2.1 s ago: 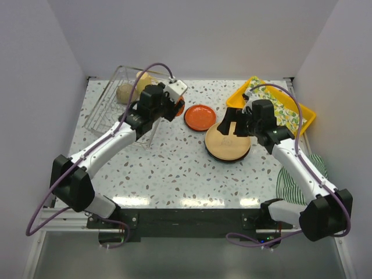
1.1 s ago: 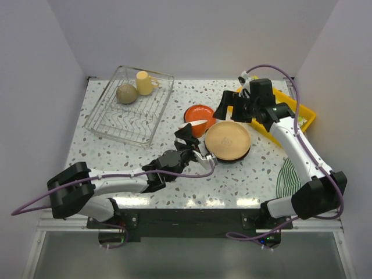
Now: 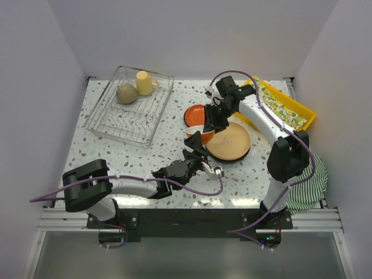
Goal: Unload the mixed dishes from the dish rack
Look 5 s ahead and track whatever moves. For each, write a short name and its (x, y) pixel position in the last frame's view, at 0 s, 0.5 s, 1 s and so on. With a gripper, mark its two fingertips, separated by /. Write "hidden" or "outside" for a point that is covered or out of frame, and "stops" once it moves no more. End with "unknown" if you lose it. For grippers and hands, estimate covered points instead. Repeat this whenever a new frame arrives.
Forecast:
orange bowl with white inside: (201, 134) (202, 135) (210, 118) (203, 123) (193, 134) (188, 145) (187, 148) stops
robot's left gripper: (200, 132)/(202, 142) (202, 134)/(204, 146) (189, 132)/(198, 149) (162, 113)/(180, 125) (139, 109)/(161, 113) (136, 115)/(157, 117) (136, 114)/(158, 116) (136, 112)/(157, 114) (125, 100)/(147, 102) (118, 91)/(136, 100) (117, 83)/(131, 95)
robot's right gripper: (204, 134)/(209, 135) (206, 136)/(209, 136) (217, 117)/(219, 117) (217, 114)/(220, 114) (194, 130)/(196, 130) (191, 140)/(193, 139) (187, 142)/(194, 139) (185, 140)/(198, 134) (196, 127)/(215, 120) (206, 132)/(226, 125) (212, 141)/(232, 132)

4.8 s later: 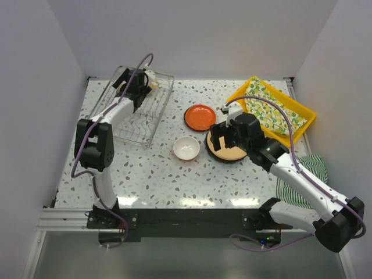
robot's left gripper: (117, 84)/(132, 95) (120, 83)/(132, 96) (123, 86)/(133, 100) (123, 88)/(133, 102) (124, 89)/(133, 101) (124, 91)/(132, 102) (123, 90)/(133, 101) (121, 85)/(133, 94) (120, 83)/(133, 92) (119, 84)/(135, 88) (129, 87)/(145, 86)
robot's right gripper: (211, 139)/(231, 130) (215, 144)/(235, 135) (216, 146)/(236, 137) (216, 149)/(236, 140) (214, 150)/(233, 141) (211, 148)/(229, 139) (207, 146)/(225, 137) (202, 142)/(220, 133) (195, 139)/(211, 130) (188, 136)/(204, 127) (187, 130)/(203, 124)

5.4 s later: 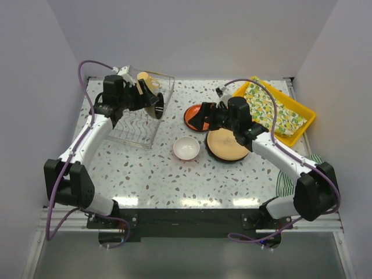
tan bowl with black inside: (154, 106) (170, 107) (177, 113) (178, 115) (190, 129) (188, 141) (186, 146) stops
robot's left gripper: (145, 102)/(158, 98) (158, 105)/(166, 99) (166, 112)/(172, 106) (166, 114)/(172, 107) (144, 104)/(161, 101) (123, 102)/(145, 101) (121, 103)/(142, 103) (121, 105)/(142, 105) (121, 105)/(143, 105) (122, 105)/(144, 105) (127, 106)/(147, 103)
robot's right gripper: (189, 121)/(204, 120) (185, 118)/(198, 119) (182, 113)/(190, 115) (184, 117)/(185, 117) (199, 126)/(199, 126) (199, 141)/(199, 141) (195, 144)/(196, 144) (192, 142)/(198, 140) (196, 137)/(197, 137) (198, 143)/(198, 143) (196, 136)/(203, 134)

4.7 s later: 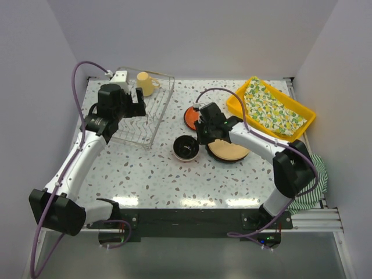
yellow mug: (147, 84) (147, 84) (147, 84) (147, 84) (147, 84) (147, 84) (147, 84) (146, 85) (143, 88) (140, 87) (149, 93)
robot's left gripper: (123, 105)/(145, 105) (130, 102)/(149, 97) (130, 78)/(150, 75) (130, 76)/(148, 81) (133, 78)/(149, 85) (135, 80)/(150, 84) (138, 80)/(152, 82) (138, 81)/(151, 84) (132, 82)/(146, 84) (129, 84)/(144, 82) (140, 93)/(149, 84)
robot's right gripper: (198, 142)/(199, 141) (197, 136)/(212, 131) (204, 139)/(222, 133) (208, 142)/(227, 136) (209, 143)/(229, 136) (209, 143)/(229, 137) (209, 144)/(228, 138) (208, 144)/(228, 138) (206, 143)/(224, 137) (193, 138)/(209, 130) (176, 126)/(188, 118)

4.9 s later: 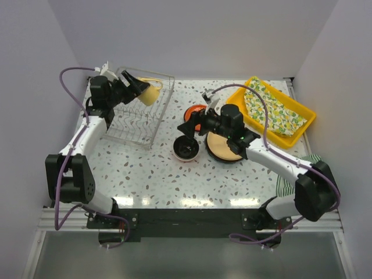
yellow mug: (148, 92) (161, 95) (169, 95) (170, 96) (186, 113) (206, 137) (208, 161) (204, 170) stops
robot's left gripper: (138, 91)/(148, 84) (158, 98)/(163, 87) (166, 99)/(169, 87) (166, 101)/(168, 89) (155, 103)/(166, 94) (122, 91)/(143, 89) (113, 92)/(136, 92) (112, 93)/(135, 92) (111, 92)/(134, 91) (102, 96)/(126, 94) (84, 126)/(110, 122)
robot's right gripper: (178, 127)/(191, 119) (165, 110)/(176, 102) (164, 106)/(170, 102) (168, 106)/(169, 105) (185, 117)/(187, 117) (206, 144)/(207, 144) (203, 170)/(204, 169) (200, 178)/(201, 177) (195, 182)/(206, 169) (183, 152)/(199, 140) (243, 120)/(263, 126)

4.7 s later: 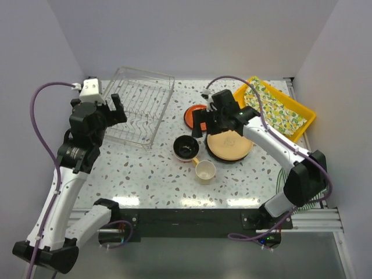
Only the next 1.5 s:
robot's left gripper: (97, 108)/(122, 105) (75, 136)/(102, 131) (58, 157)/(86, 152) (61, 160)/(89, 156)
robot's right gripper: (194, 134)/(211, 130) (262, 118)/(285, 125) (286, 148)/(313, 156) (290, 153)/(316, 162)

